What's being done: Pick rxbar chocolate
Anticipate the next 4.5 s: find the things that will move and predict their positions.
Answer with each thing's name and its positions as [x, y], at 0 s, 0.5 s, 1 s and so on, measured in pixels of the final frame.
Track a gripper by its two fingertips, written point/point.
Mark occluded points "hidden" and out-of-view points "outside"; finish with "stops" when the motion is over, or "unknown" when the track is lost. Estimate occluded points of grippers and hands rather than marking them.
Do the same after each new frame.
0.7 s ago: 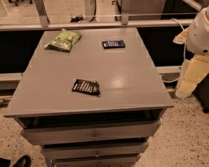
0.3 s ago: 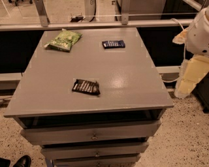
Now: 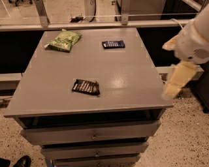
black rxbar chocolate bar: [86, 87] [86, 87] [86, 87] [86, 87] [86, 87] [86, 87] [86, 86] [86, 86] [92, 77] [98, 68]
robot gripper: [166, 97]/[163, 47] [139, 93]/[144, 52] [122, 92]/[130, 56] [109, 93]/[120, 60] [96, 99]/[109, 66] [91, 101]/[103, 71] [91, 95]/[100, 76] [93, 86]/[97, 79] [100, 74]/[102, 70] [106, 64]/[108, 60]

